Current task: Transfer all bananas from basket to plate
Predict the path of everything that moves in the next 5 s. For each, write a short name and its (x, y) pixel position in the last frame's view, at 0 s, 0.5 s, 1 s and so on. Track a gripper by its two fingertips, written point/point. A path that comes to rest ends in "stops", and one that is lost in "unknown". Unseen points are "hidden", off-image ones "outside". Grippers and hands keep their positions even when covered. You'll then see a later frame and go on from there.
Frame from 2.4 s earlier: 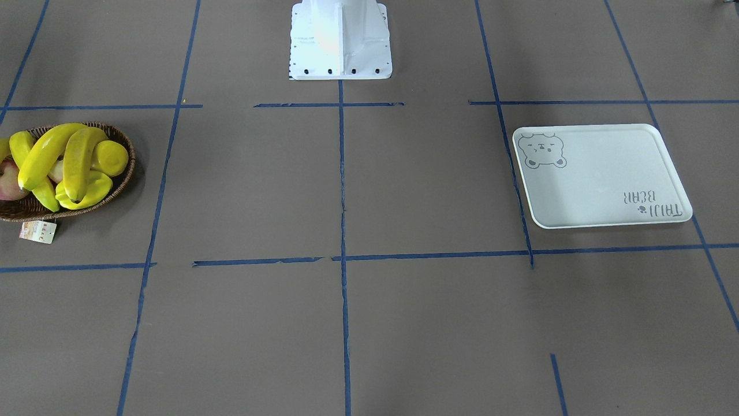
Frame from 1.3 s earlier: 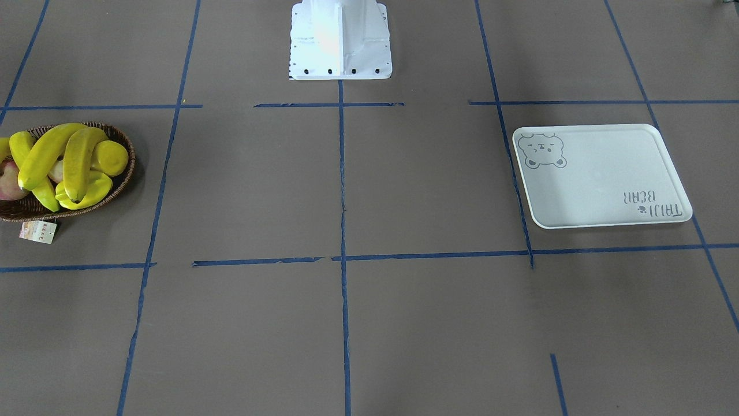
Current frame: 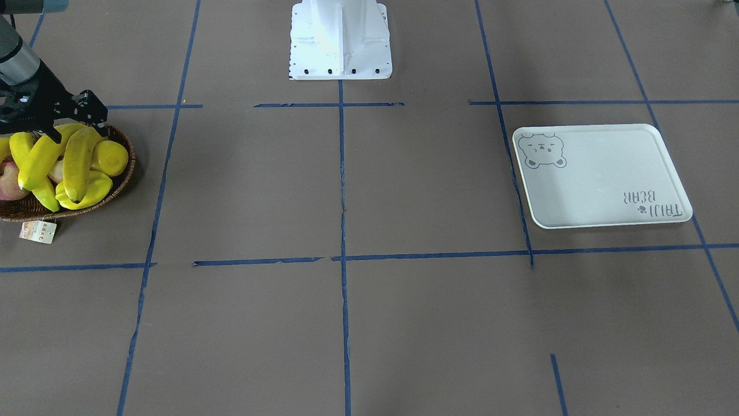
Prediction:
yellow banana: (80, 161) (80, 161) (83, 162) (134, 160) (197, 156) (261, 151) (314, 147) (367, 143) (381, 142) (383, 141) (389, 143)
robot's left gripper: outside outside outside outside outside outside/(723, 160) (664, 183)/(628, 171) (526, 173)/(492, 159) (437, 161)/(402, 148) (404, 150)/(369, 136) (395, 149)/(364, 136)
robot's right gripper: (105, 136)/(64, 142) (106, 140)/(69, 145) (100, 143)/(81, 146) (102, 125)/(83, 129) (156, 133)/(139, 138) (273, 131)/(257, 136) (357, 122)/(343, 129) (389, 125)/(375, 132) (395, 122)/(381, 130) stops

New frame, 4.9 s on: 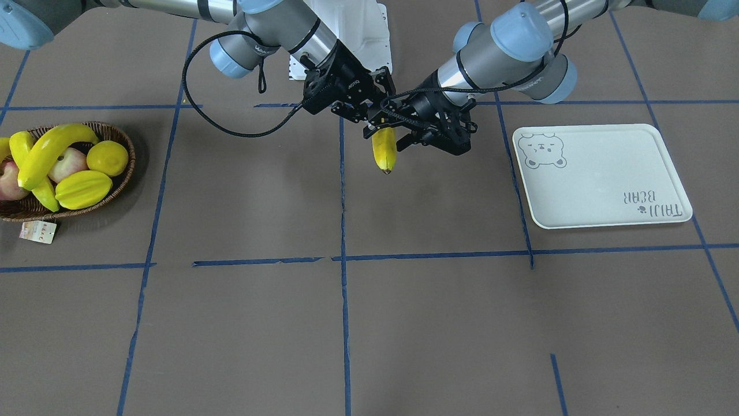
yellow banana: (385, 141) (402, 147) (420, 154) (468, 160) (546, 166) (625, 172) (635, 175) (645, 178) (654, 181) stops
robot's left gripper: (395, 149)/(363, 136) (384, 146)/(371, 141) (393, 149)/(381, 146) (474, 180)/(464, 179) (585, 193)/(576, 196) (639, 182)/(629, 187) (659, 183)/(649, 188) (684, 182)/(655, 191) (693, 186)/(659, 191) stops
robot's right gripper: (398, 120)/(384, 128) (397, 121)/(382, 129) (401, 112)/(366, 130) (373, 132)/(334, 141) (311, 160)/(268, 162) (250, 173)/(204, 176) (238, 176)/(191, 180) (223, 169)/(175, 171) (158, 132)/(107, 133) (98, 117)/(48, 113) (74, 136)/(32, 127)

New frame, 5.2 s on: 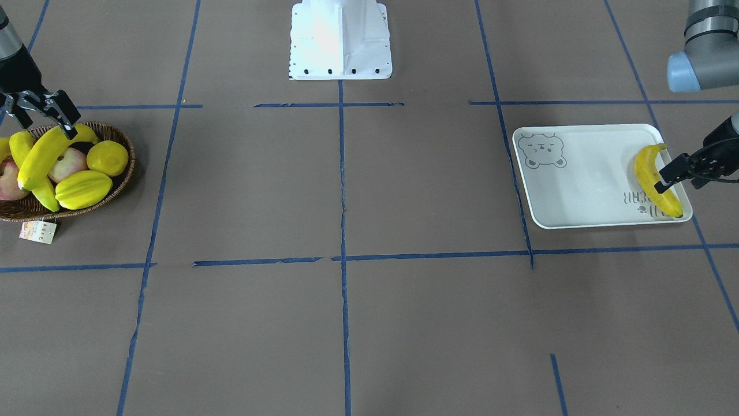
yellow banana: (48, 151) (48, 151) (48, 151) (53, 148) (69, 134) (129, 129) (222, 138) (299, 143) (342, 142) (350, 142) (353, 142)
robot's left gripper: (691, 187)/(656, 191) (690, 187)/(656, 191) (690, 187)/(656, 191) (690, 187)/(656, 191) (690, 187)/(656, 191) (685, 191)/(650, 193) (629, 201)/(597, 201) (497, 191)/(465, 192) (426, 174)/(390, 172) (381, 161)/(344, 155) (370, 156)/(333, 149)
robot's right gripper: (72, 137)/(30, 126) (73, 139)/(32, 128) (80, 140)/(45, 132) (79, 140)/(59, 136) (87, 115)/(68, 112) (137, 117)/(119, 118) (233, 126)/(217, 129) (323, 124)/(306, 128) (358, 125)/(341, 129) (368, 120)/(350, 125) (369, 119)/(351, 124)

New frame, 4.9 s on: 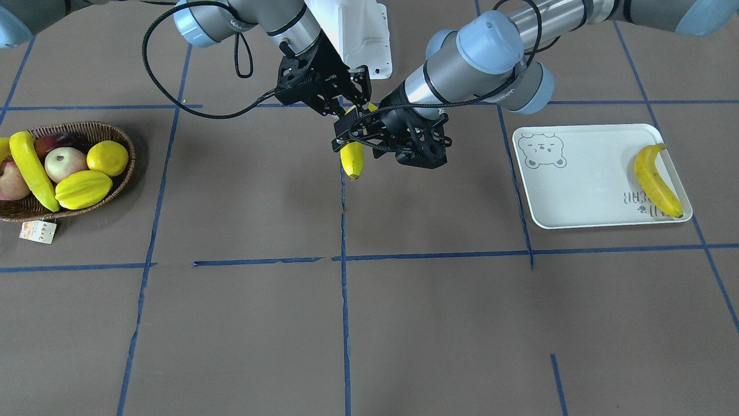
yellow banana: (353, 142) (353, 143) (365, 148) (400, 163) (434, 177) (483, 184) (542, 186) (602, 187) (629, 190) (636, 191) (637, 191)
robot's left gripper: (371, 156)/(333, 150) (367, 155)/(332, 149) (354, 155)/(338, 152) (357, 155)/(342, 152) (405, 180)/(390, 179) (521, 214)/(510, 219) (600, 205)/(593, 213) (634, 201)/(628, 211) (649, 202)/(643, 213) (673, 191)/(660, 212) (653, 179)/(634, 194)
robot's right gripper: (369, 119)/(351, 124) (368, 119)/(351, 125) (368, 120)/(351, 125) (377, 112)/(340, 124) (357, 126)/(317, 135) (307, 153)/(264, 154) (226, 153)/(176, 155) (204, 151)/(152, 154) (203, 150)/(152, 153) (196, 148)/(144, 151) (132, 138)/(76, 142)

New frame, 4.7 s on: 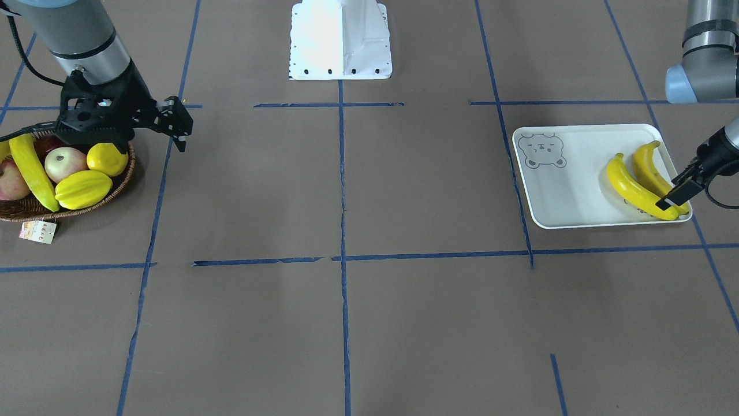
long yellow banana: (32, 170) (32, 170) (32, 170) (32, 170) (32, 170) (32, 170) (32, 171) (31, 170) (30, 170) (36, 169) (123, 176)
robot's left gripper: (670, 185)/(655, 206) (638, 176)/(614, 184) (634, 175)/(606, 178) (633, 175)/(606, 177) (633, 174)/(606, 177) (634, 174)/(606, 177) (634, 174)/(606, 177) (634, 174)/(606, 177) (633, 175)/(605, 177) (628, 175)/(600, 177) (613, 182)/(584, 181)
robot's right gripper: (174, 147)/(121, 150) (97, 124)/(40, 127) (64, 120)/(11, 127) (52, 141)/(5, 151) (49, 145)/(8, 157) (45, 150)/(9, 161) (42, 152)/(16, 159) (43, 152)/(23, 158) (40, 149)/(20, 155) (43, 147)/(24, 154) (109, 161)/(92, 167)

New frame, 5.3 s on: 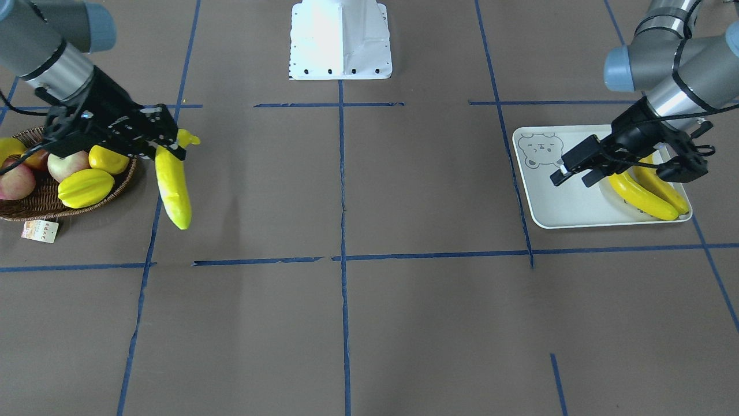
long yellow banana: (173, 180) (265, 165) (304, 151) (335, 138) (338, 138) (339, 138) (354, 143) (370, 149) (419, 154) (504, 160) (590, 166)
robot's left gripper: (583, 185)/(554, 184) (500, 175)/(470, 174) (426, 160)/(395, 161) (384, 149)/(352, 151) (361, 144)/(330, 146) (346, 142)/(316, 143) (334, 144)/(321, 145) (345, 149)/(333, 150) (415, 187)/(405, 192) (525, 196)/(514, 204) (592, 180)/(582, 190)
robot's right gripper: (184, 158)/(168, 164) (291, 139)/(275, 146) (333, 123)/(319, 130) (346, 115)/(332, 124) (347, 115)/(333, 123) (347, 114)/(333, 122) (352, 111)/(335, 121) (348, 114)/(312, 133) (303, 144)/(263, 153) (243, 150)/(195, 155) (217, 146)/(167, 152)

